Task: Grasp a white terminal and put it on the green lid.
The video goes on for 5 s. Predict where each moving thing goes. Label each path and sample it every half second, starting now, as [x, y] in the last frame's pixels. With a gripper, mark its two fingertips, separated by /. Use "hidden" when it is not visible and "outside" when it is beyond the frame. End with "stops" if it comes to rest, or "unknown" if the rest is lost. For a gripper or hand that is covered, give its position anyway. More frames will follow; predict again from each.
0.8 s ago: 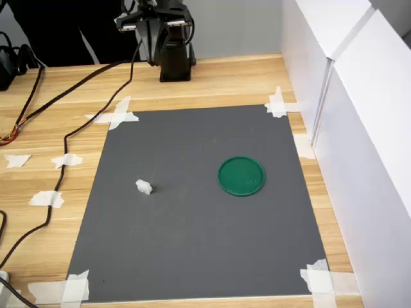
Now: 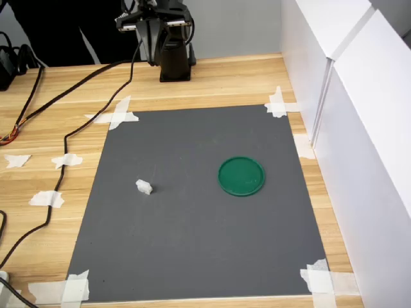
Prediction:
black robot gripper: [152, 65]/[155, 65] [151, 64]/[154, 64] [148, 78]/[152, 78] [127, 75]/[132, 75] [141, 101]/[152, 97] [129, 114]/[154, 101] [121, 137]/[153, 117] [124, 169]/[152, 146] [132, 187]/[156, 162] [137, 199]/[159, 174] [142, 194]/[154, 180]

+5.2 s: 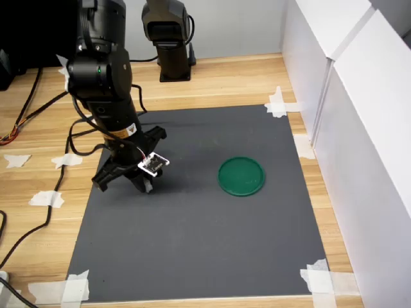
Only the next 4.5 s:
white terminal: [146, 184] [180, 148] [221, 144] [238, 157] [235, 168] stops
black robot gripper: [143, 191]/[151, 182] [177, 156]/[185, 147] [218, 152]/[224, 143] [235, 165]/[241, 155] [231, 178]/[245, 158] [237, 148]/[253, 131] [196, 45]/[202, 42] outside [159, 42]/[162, 42] [160, 46]/[163, 46]

